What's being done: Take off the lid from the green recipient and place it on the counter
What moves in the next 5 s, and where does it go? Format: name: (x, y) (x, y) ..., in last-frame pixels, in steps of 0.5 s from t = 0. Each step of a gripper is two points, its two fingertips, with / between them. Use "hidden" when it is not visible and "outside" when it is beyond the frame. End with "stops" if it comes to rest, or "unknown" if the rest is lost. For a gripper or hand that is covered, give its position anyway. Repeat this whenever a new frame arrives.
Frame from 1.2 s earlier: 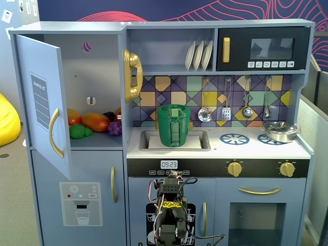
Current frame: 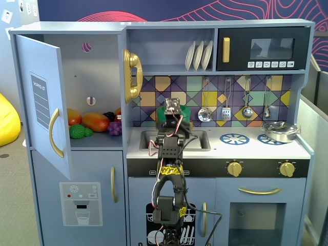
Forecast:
green lid: (174, 111) (174, 111) (173, 111) (173, 111) (184, 111) (211, 112) (232, 117) (233, 140) stops
black robot gripper: (170, 114)/(176, 114) (169, 110)/(184, 111) (171, 109)/(182, 110) (171, 110)/(180, 111) (180, 111)/(189, 111) (203, 112)/(212, 112) (222, 118)/(231, 119) (224, 140)/(233, 140) (219, 138)/(232, 139) (204, 136)/(216, 137) (178, 179)/(182, 180)

